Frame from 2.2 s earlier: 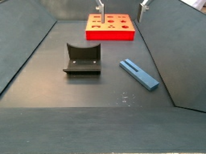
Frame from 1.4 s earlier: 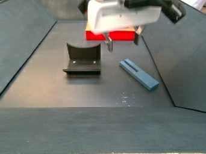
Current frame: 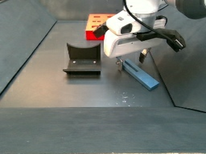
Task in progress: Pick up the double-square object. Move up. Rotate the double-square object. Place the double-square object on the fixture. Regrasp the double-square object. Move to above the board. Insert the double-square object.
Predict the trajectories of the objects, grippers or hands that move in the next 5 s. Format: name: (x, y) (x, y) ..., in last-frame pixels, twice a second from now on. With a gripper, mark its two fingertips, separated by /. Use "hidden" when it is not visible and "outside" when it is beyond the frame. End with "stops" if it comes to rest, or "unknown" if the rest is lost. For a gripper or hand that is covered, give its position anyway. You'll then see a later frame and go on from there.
blue two-pronged block: (139, 74) (139, 74) (140, 73) (140, 73) (143, 64) (145, 59) (144, 58) (136, 58) (127, 57) (120, 55) (117, 52)
gripper: (121, 68)/(139, 62) (124, 68)/(136, 65) (127, 67)/(135, 65) (126, 67)/(134, 65) (127, 59)/(136, 57) (126, 55)/(136, 52) (127, 49)/(137, 48) (126, 48)/(138, 49) (126, 47)/(138, 50) (127, 46)/(137, 51) (128, 46)/(136, 52)

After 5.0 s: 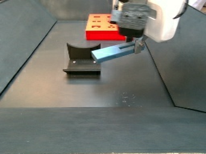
blue two-pronged block: (117, 52) (117, 48) (117, 46) (119, 43) (123, 42) (127, 41) (131, 41) (129, 49) (128, 57) (126, 65) (126, 65)
gripper: (128, 46)/(136, 52) (130, 45)/(134, 52) (132, 46)/(132, 52) (134, 46)/(130, 51) (136, 47)/(128, 51) (137, 48)/(127, 49) (138, 48)/(126, 49) (137, 58)/(125, 58) (134, 69)/(124, 69) (139, 68)/(116, 69) (143, 56)/(118, 57)

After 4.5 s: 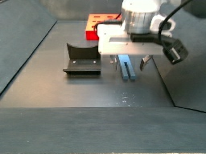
gripper: (139, 68)/(116, 69) (143, 56)/(118, 57) (145, 46)/(120, 48) (142, 46)/(122, 53) (138, 44)/(125, 55) (134, 43)/(130, 57) (130, 43)/(135, 57) (126, 43)/(140, 57) (123, 44)/(143, 56) (120, 46)/(145, 54) (119, 48)/(146, 51)

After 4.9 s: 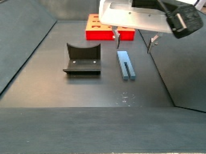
blue two-pronged block: (126, 65) (126, 65) (126, 65) (126, 64) (128, 62) (129, 53) (131, 41) (135, 24) (128, 13) (113, 7) (100, 5)
gripper: (119, 47)/(146, 52) (119, 49)/(146, 50) (119, 60)/(143, 60) (117, 70)/(140, 71) (122, 72)/(133, 72) (124, 61)/(135, 62) (125, 49)/(137, 49) (128, 32)/(141, 33) (120, 19)/(133, 20) (105, 14)/(117, 16) (93, 13)/(105, 15)

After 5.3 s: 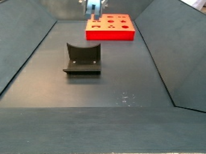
blue two-pronged block: (94, 5) (85, 7) (83, 7) (83, 19) (84, 38) (83, 42) (83, 47) (83, 49) stops
gripper: (86, 14)/(98, 16) (78, 20)/(91, 21) (75, 20)/(88, 20) (78, 37)/(90, 36) (79, 54)/(89, 53) (78, 63)/(88, 63) (69, 56)/(93, 56) (66, 40)/(93, 40) (64, 19)/(91, 18) outside outside

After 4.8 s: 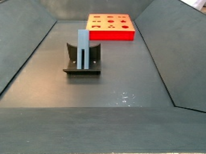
blue two-pronged block: (83, 49) (83, 49) (83, 49) (83, 49) (83, 49) (83, 49) (83, 49) (83, 49) (81, 40) (79, 31) (77, 18)
gripper: outside outside outside outside outside outside (70, 20)/(95, 18) (73, 36)/(96, 34) (80, 44)/(90, 43) (76, 32)/(87, 32) (72, 13)/(85, 13)

